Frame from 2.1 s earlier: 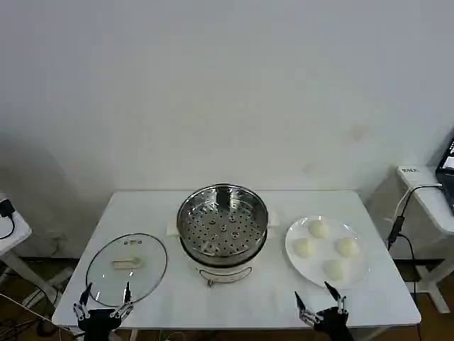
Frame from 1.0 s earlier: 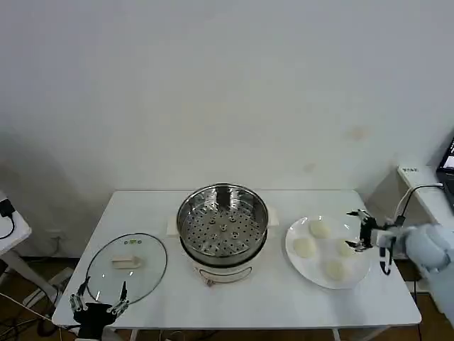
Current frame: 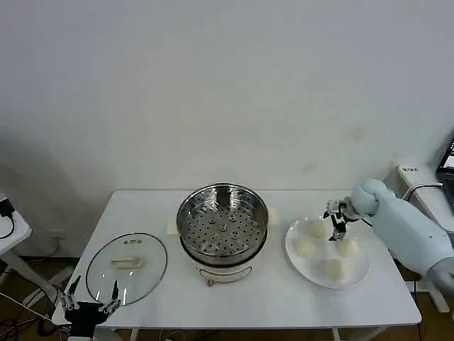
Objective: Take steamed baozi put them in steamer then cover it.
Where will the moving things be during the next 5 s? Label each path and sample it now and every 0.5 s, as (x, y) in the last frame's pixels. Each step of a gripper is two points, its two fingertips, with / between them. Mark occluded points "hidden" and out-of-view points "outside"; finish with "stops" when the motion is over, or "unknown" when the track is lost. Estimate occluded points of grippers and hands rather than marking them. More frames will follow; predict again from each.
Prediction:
white baozi: (319, 229) (319, 229) (318, 218) (318, 207) (310, 197) (270, 189) (234, 185) (223, 197) (220, 202) stops
robot's left gripper: (86, 272)/(118, 276) (86, 273)/(118, 277) (86, 273)/(118, 277) (88, 274)/(119, 278) (88, 272)/(120, 276) (83, 269)/(116, 274) (79, 267)/(112, 271) (76, 268)/(109, 272) (75, 269)/(108, 273) (74, 270)/(107, 273) (82, 269)/(114, 273)
robot's right gripper: (325, 241)/(321, 221) (321, 238)/(317, 221) (322, 236)/(319, 224) (323, 225)/(320, 212) (311, 195)/(307, 182) (269, 177)/(261, 164) (236, 195)/(224, 185) (230, 204)/(217, 198) (227, 208)/(214, 203) (233, 205)/(212, 199) (252, 189)/(233, 175)

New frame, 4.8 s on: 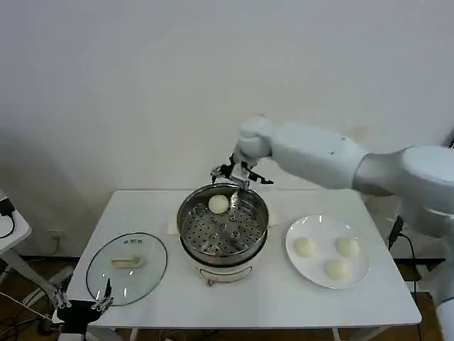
white baozi: (304, 247) (304, 247) (304, 247) (304, 247) (304, 247) (303, 247) (307, 241) (305, 217) (265, 188) (216, 208) (201, 222)
robot's left gripper: (77, 270)/(110, 274) (89, 264)/(120, 270) (93, 263)/(124, 270) (88, 262)/(119, 269) (83, 263)/(115, 269) (83, 263)/(115, 270) (85, 262)/(117, 269) (89, 254)/(120, 262) (82, 247)/(114, 254) (73, 240)/(108, 246) (73, 239)/(107, 245)
robot's right gripper: (237, 194)/(216, 183) (288, 200)/(273, 181) (324, 240)/(314, 218) (318, 253)/(310, 232) (307, 257)/(301, 237) (305, 257)/(300, 240) (308, 252)/(304, 237) (307, 219)/(303, 203) (254, 199)/(251, 182) (212, 221)/(210, 204) (199, 233)/(197, 217)

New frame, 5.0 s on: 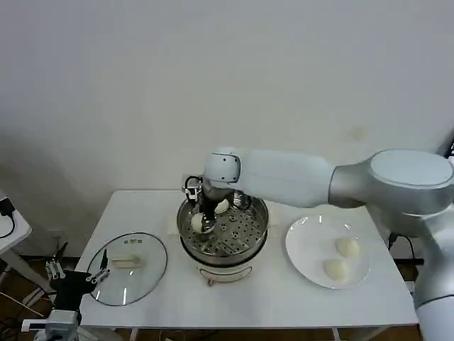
white baozi: (336, 269) (336, 269) (336, 269) (336, 269) (336, 269) (336, 269) (336, 269) (336, 269) (337, 269) (337, 268) (338, 239)
robot's left gripper: (73, 239)/(107, 245) (73, 239)/(107, 245) (76, 238)/(110, 244) (82, 237)/(115, 244) (91, 237)/(123, 245) (95, 239)/(126, 247) (91, 243)/(123, 251) (89, 245)/(121, 253) (88, 245)/(119, 253) stops
robot's right gripper: (199, 233)/(197, 217) (196, 234)/(194, 215) (200, 230)/(197, 208) (243, 213)/(237, 191) (313, 229)/(305, 206) (351, 262)/(340, 238) (351, 280)/(340, 257) (344, 283)/(335, 260) (339, 281)/(331, 260) (338, 279)/(331, 261) (339, 252)/(333, 233)

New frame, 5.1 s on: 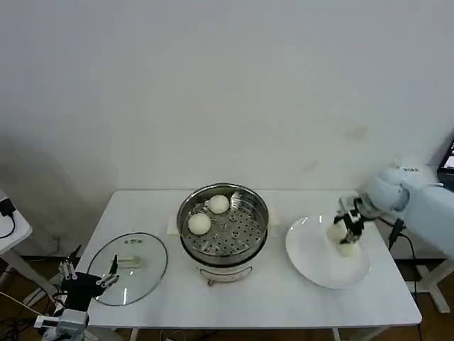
white baozi: (338, 234) (300, 190) (242, 203) (223, 227) (221, 239) (221, 243) stops
robot's left gripper: (87, 242)/(118, 251) (81, 243)/(113, 251) (70, 245)/(104, 253) (65, 247)/(99, 254) (65, 248)/(99, 255) (65, 248)/(99, 254) (66, 243)/(100, 250) (73, 237)/(106, 245) (83, 238)/(115, 246) (83, 241)/(115, 249) (86, 243)/(117, 251)
robot's right gripper: (337, 243)/(331, 224) (298, 200)/(291, 181) (244, 217)/(232, 200) (230, 238)/(212, 225) (230, 250)/(211, 240) (233, 253)/(210, 242) (242, 226)/(222, 210) (286, 214)/(273, 194) (339, 233)/(330, 211) (355, 250)/(347, 229) (354, 260)/(347, 240)

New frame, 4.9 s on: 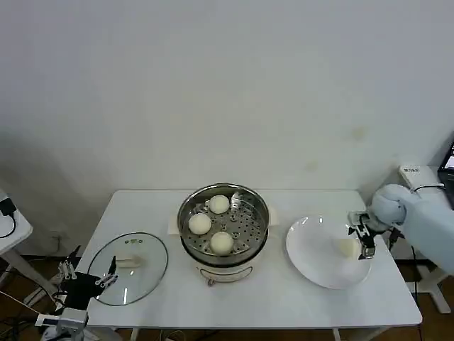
white baozi: (348, 247) (348, 247) (348, 247) (346, 239) (331, 231) (296, 222) (261, 214) (240, 212) (242, 216) stops
robot's left gripper: (86, 243)/(117, 251) (84, 243)/(115, 251) (84, 243)/(115, 252) (81, 242)/(113, 251) (82, 239)/(114, 247) (82, 236)/(114, 244) (82, 233)/(114, 242) (79, 233)/(112, 241) stops
robot's right gripper: (356, 260)/(348, 239) (352, 258)/(345, 238) (351, 259)/(345, 241) (351, 256)/(346, 240) (337, 230)/(332, 213) (298, 200)/(293, 181) (249, 211)/(245, 191) (240, 226)/(238, 207) (241, 229)/(239, 211) (243, 230)/(240, 209) (244, 219)/(241, 198)

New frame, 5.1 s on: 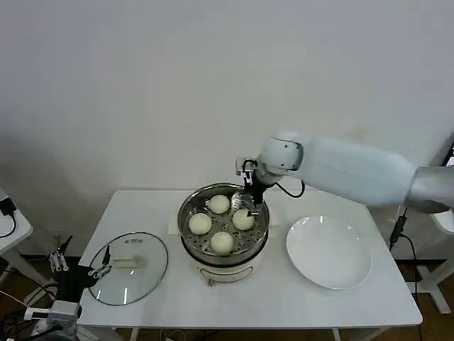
glass lid with cream handle: (127, 269) (127, 269) (127, 269) (127, 269) (127, 269) (127, 269) (127, 269) (127, 269) (125, 268) (117, 259) (110, 251)
robot's left gripper: (77, 233)/(110, 241) (80, 235)/(112, 243) (82, 237)/(112, 247) (92, 236)/(113, 251) (114, 248)/(122, 265) (120, 252)/(124, 269) (124, 247)/(127, 264) (126, 240)/(129, 257) (128, 246)/(128, 246) (126, 247)/(126, 247) (113, 238)/(113, 238)
robot's right gripper: (244, 216)/(242, 194) (251, 204)/(255, 180) (258, 192)/(273, 171) (323, 227)/(348, 218) (357, 245)/(386, 241) (367, 256)/(397, 253) (369, 262)/(400, 260) (370, 266)/(400, 264) (370, 266)/(401, 265) (371, 265)/(402, 264) (368, 263)/(398, 261)

